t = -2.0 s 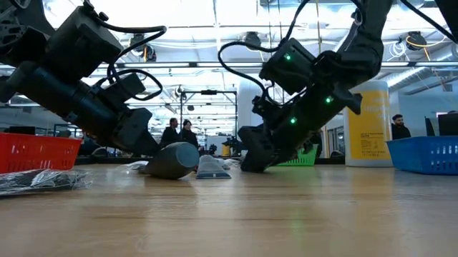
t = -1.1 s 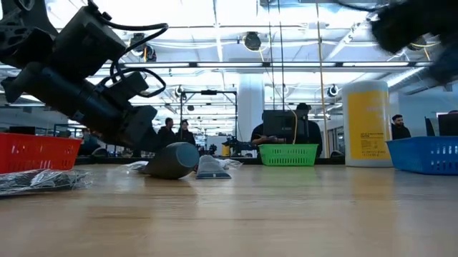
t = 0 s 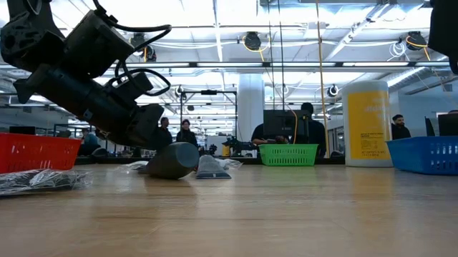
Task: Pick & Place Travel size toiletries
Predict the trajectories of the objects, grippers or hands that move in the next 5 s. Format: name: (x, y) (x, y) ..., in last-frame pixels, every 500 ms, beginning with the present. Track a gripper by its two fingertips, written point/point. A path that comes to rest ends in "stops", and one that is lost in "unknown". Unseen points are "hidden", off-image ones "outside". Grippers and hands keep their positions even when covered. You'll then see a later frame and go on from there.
gray squeeze tube: (210, 168) (210, 168) (210, 168) (210, 168) (210, 168) (211, 168) (225, 168) (273, 169) (300, 169) (305, 169) (297, 168)
robot's right gripper: outside outside outside (286, 62)/(287, 72) (229, 130)/(241, 134) (205, 155)/(223, 156) (215, 171)/(225, 168) (240, 152)/(253, 155) (251, 137)/(263, 137) (291, 138)/(304, 140) (293, 184)/(300, 178)

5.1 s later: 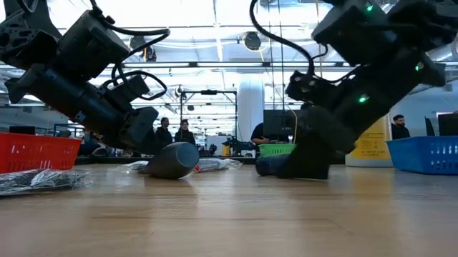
wrapped toothpaste with red cap: (211, 165) (211, 165) (211, 165) (211, 165) (211, 165) (211, 165) (211, 165) (211, 165) (211, 165) (210, 165) (226, 154)
robot's left gripper: (155, 152)/(168, 153) (155, 152)/(168, 153) (155, 152)/(168, 153) (155, 152)/(168, 153) (155, 152)/(168, 153) (155, 152)/(168, 153) (155, 152)/(168, 153) (155, 151)/(168, 151) (155, 150)/(169, 150) (155, 151)/(168, 152) (174, 134)/(185, 130)
robot's right gripper: (297, 181)/(300, 176) (456, 71)/(451, 76) outside outside outside outside (293, 48)/(294, 59) (253, 129)/(257, 129) (211, 151)/(209, 145) (224, 175)/(220, 170) (235, 162)/(235, 161)

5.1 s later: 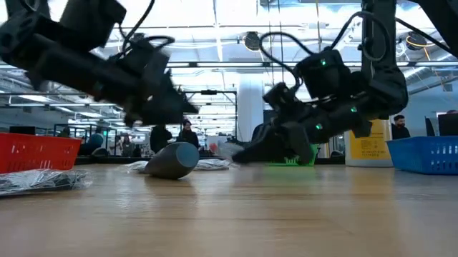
wrapped toothpaste with red cap: (230, 152) (224, 127) (223, 119) (182, 125) (69, 108) (45, 123) hidden hidden hidden hidden hidden
robot's left gripper: (188, 120)/(198, 110) (216, 129)/(227, 115) (225, 118)/(230, 109) (186, 118)/(187, 117) (42, 89)/(45, 89) (29, 118)/(33, 119) (27, 122)/(37, 126) (61, 100)/(79, 105) (169, 113)/(182, 106) (159, 153)/(174, 154) (158, 159)/(173, 162)
robot's right gripper: (237, 155)/(236, 154) (233, 135)/(234, 133) (230, 121)/(231, 118) (231, 129)/(232, 123) (231, 130)/(232, 124) (231, 130)/(233, 124) (231, 130)/(233, 124) (231, 132)/(233, 125) (236, 149)/(238, 146) (216, 140)/(225, 141) (218, 152)/(231, 154)

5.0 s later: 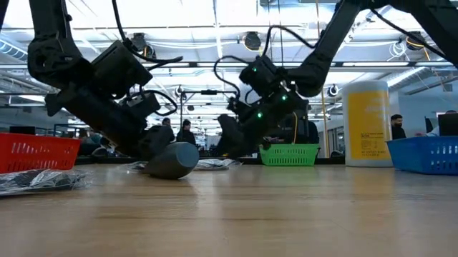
round item in clear wrapper: (216, 164) (223, 163) (297, 148) (410, 127) (455, 128) (449, 141) hidden hidden hidden hidden hidden
round item in clear wrapper: (143, 167) (143, 167) (143, 167) (143, 167) (143, 167) (143, 167) (143, 167) (143, 167) (139, 165) (132, 163) (171, 149)
robot's left gripper: (158, 159)/(173, 162) (159, 158)/(174, 161) (160, 160)/(175, 163) (161, 160)/(175, 162) (161, 160)/(175, 162) (160, 160)/(175, 162) (160, 160)/(175, 162) (161, 159)/(176, 161) (165, 147)/(178, 147) (137, 165)/(153, 158) (176, 160)/(178, 158)
robot's right gripper: (218, 152)/(231, 154) (227, 162)/(229, 163) (283, 135)/(283, 135) (404, 96)/(404, 96) (455, 116)/(454, 116) (418, 131)/(418, 131) (408, 137)/(406, 137) (376, 114)/(375, 114) (292, 101)/(290, 105) (280, 123)/(278, 125) (279, 124)/(277, 126)

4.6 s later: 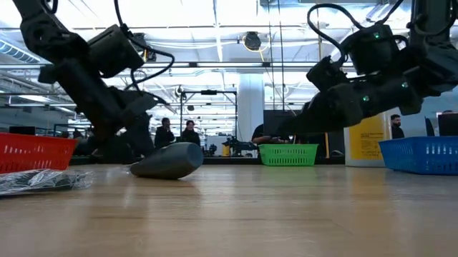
dark gray bottle: (169, 161) (169, 161) (169, 161) (169, 161) (169, 161) (169, 161) (166, 161) (164, 161) (161, 161) stops
round item in clear wrapper: (130, 162) (182, 146) (219, 128) (234, 106) (258, 105) (301, 108) (397, 101) (417, 98) (415, 105) (413, 115) (411, 122)
robot's left gripper: (141, 168)/(156, 160) (186, 148)/(186, 148) (214, 113)/(214, 113) (227, 92)/(227, 92) (230, 88)/(231, 86) (210, 121)/(216, 115) (195, 152)/(203, 153) stops
robot's right gripper: (279, 126)/(277, 128) (279, 125)/(277, 126) (265, 133)/(254, 113) (257, 126)/(247, 99) (247, 101)/(246, 98) (300, 103)/(300, 103) (398, 90)/(400, 91) (415, 90)/(418, 91) (413, 98)/(416, 98) (403, 108)/(406, 108) (411, 115)/(415, 115)

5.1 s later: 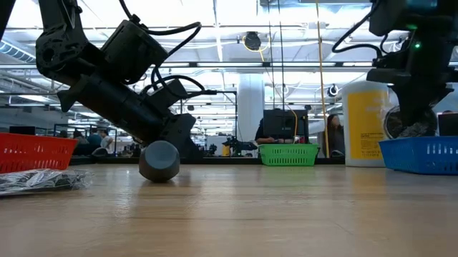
dark gray bottle: (159, 161) (159, 161) (159, 161) (159, 161) (159, 161) (159, 161) (159, 161) (159, 161) (153, 162) (143, 162) (136, 162)
round item in clear wrapper: (410, 124) (422, 125) (434, 127) (439, 132) (442, 138) (445, 143) hidden hidden hidden hidden hidden
robot's left gripper: (195, 155)/(202, 156) (195, 155)/(203, 156) (195, 155)/(203, 156) (196, 154)/(203, 155) (196, 155)/(204, 156) (196, 155)/(204, 156) (196, 155)/(204, 157) (196, 155)/(204, 157) (196, 156)/(203, 157) (196, 156)/(203, 157) (164, 128)/(166, 128)
robot's right gripper: (412, 116)/(416, 115) (434, 106)/(441, 106) (401, 109)/(418, 109) (397, 94)/(401, 96) outside (414, 129)/(414, 129) (456, 137)/(456, 137) (442, 128)/(442, 128) (417, 145)/(417, 145) (320, 104)/(320, 105) (286, 87)/(285, 88)

